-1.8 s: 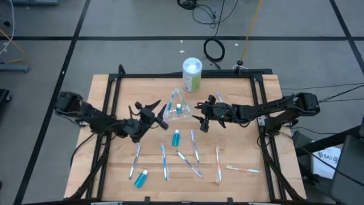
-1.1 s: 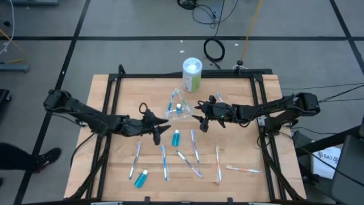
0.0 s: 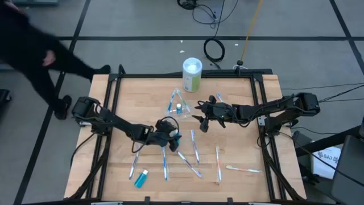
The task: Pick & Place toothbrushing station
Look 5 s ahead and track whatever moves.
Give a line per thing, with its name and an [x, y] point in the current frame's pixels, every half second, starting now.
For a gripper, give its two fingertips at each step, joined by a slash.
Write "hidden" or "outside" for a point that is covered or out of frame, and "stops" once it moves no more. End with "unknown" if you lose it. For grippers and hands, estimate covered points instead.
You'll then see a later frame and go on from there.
small blue mouthwash bottle: [176, 138] [176, 138] [174, 139] [172, 140] [172, 140] [173, 140] [174, 140] [176, 140] [187, 141] stops
robot's left gripper: [176, 129]/[181, 136] [173, 129]/[179, 135] [174, 129]/[179, 133] [176, 131]/[179, 133] [177, 131]/[179, 134] [180, 131]/[182, 133] [181, 130]/[183, 133] [182, 130]/[184, 133] [185, 130]/[187, 133] [182, 136]/[184, 140] [181, 135]/[186, 141]
robot's right gripper: [192, 115]/[195, 108] [192, 115]/[195, 108] [192, 115]/[195, 108] [192, 115]/[195, 108] [192, 115]/[195, 108] [192, 115]/[195, 108] [192, 115]/[195, 108] [195, 133]/[196, 126] [189, 140]/[190, 134] [190, 142]/[190, 135] [194, 144]/[193, 136]

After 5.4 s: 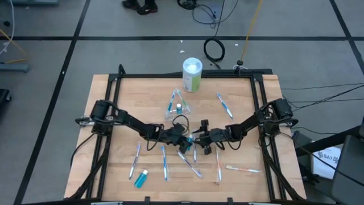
small blue mouthwash bottle: [189, 142] [191, 143] [191, 143] [189, 136] [187, 130] [185, 124] stops
robot's left gripper: [187, 140]/[192, 145] [187, 143]/[190, 148] [186, 144]/[188, 148] [187, 142]/[188, 145] [188, 122]/[189, 126] [190, 121]/[190, 126] [190, 121]/[190, 126] [190, 119]/[190, 124] [190, 119]/[190, 124] [190, 119]/[190, 124] [186, 115]/[188, 124]
robot's right gripper: [192, 141]/[192, 134] [194, 142]/[193, 134] [194, 142]/[193, 134] [197, 140]/[197, 132] [197, 128]/[197, 119] [194, 130]/[194, 121] [192, 128]/[192, 119] [192, 126]/[192, 120] [192, 125]/[192, 121] stops

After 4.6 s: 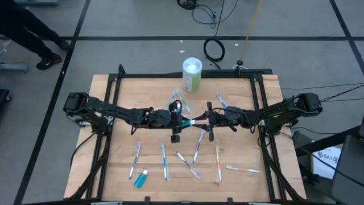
small blue mouthwash bottle: [186, 123] [188, 125] [188, 119] [185, 113] [183, 109] stops
robot's left gripper: [189, 119]/[190, 124] [186, 115]/[187, 125] [166, 110]/[169, 120] [154, 102]/[159, 111] [153, 103]/[157, 112] [154, 103]/[158, 111] [154, 103]/[158, 111] [155, 105]/[159, 114] stops
robot's right gripper: [192, 126]/[192, 122] [194, 126]/[194, 122] [193, 121]/[194, 117] [185, 113]/[185, 109] [186, 111]/[186, 107] [185, 113]/[184, 109] [186, 110]/[185, 103] [202, 103]/[204, 97] [218, 102]/[222, 97] [218, 101]/[223, 97] [220, 103]/[223, 100]

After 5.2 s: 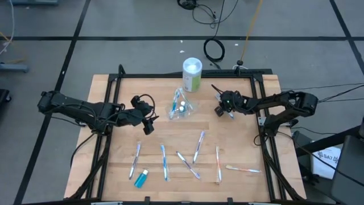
blue wrapped toothbrush: [225, 106] [218, 104] [209, 100] [199, 97] [187, 95] [187, 97] stops
robot's left gripper: [155, 107]/[159, 116] [155, 107]/[159, 116] [155, 107]/[159, 116] [157, 107]/[160, 116] [158, 107]/[161, 116] [158, 107]/[161, 116] [158, 108]/[162, 117] [158, 108]/[162, 117] [158, 121]/[162, 129] [137, 139]/[144, 144] [132, 150]/[141, 154]
robot's right gripper: [220, 102]/[221, 101] [212, 98]/[212, 98] [206, 89]/[206, 89] [194, 94]/[194, 94] [186, 90]/[186, 90] [187, 93]/[187, 93] [189, 97]/[189, 96] [187, 97]/[191, 94] [193, 101]/[196, 95] [198, 103]/[201, 97] [198, 103]/[201, 98]

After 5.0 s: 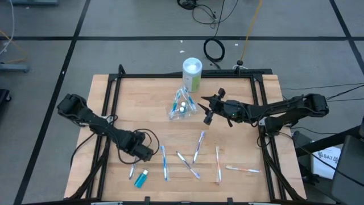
purple wrapped toothbrush: [135, 161] [135, 161] [135, 161] [134, 160] [140, 154] [153, 131] [168, 106] [174, 103] [175, 103] [173, 102] [172, 103]
robot's left gripper: [132, 150]/[141, 154] [132, 151]/[140, 154] [132, 149]/[139, 152] [136, 149]/[139, 150] [140, 148]/[140, 148] [159, 123]/[160, 123] [173, 97]/[174, 98] [177, 96]/[177, 96] [172, 99]/[173, 99] [173, 99]/[174, 100] [172, 98]/[176, 101]

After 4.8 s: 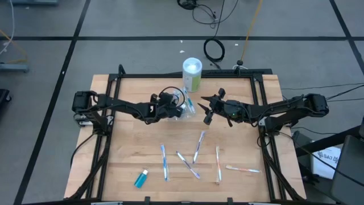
small blue mouthwash bottle: [141, 179] [141, 179] [141, 179] [141, 179] [141, 179] [141, 179] [141, 179] [143, 173] [154, 160] [168, 135] [181, 110]
robot's left gripper: [172, 98]/[175, 99] [172, 101]/[176, 104] [163, 109]/[167, 113] [157, 146]/[159, 150] [147, 161]/[151, 167] [142, 168]/[147, 175] [143, 169]/[146, 174] [145, 169]/[147, 172] [159, 151]/[161, 154] [179, 108]/[181, 111] [186, 99]/[189, 102]
robot's right gripper: [198, 103]/[201, 98] [198, 103]/[201, 98] [198, 103]/[201, 98] [198, 103]/[201, 98] [198, 102]/[201, 96] [198, 93]/[202, 88] [200, 88]/[204, 83] [200, 88]/[204, 83] [200, 88]/[204, 83] [198, 94]/[201, 89] [199, 104]/[201, 98]

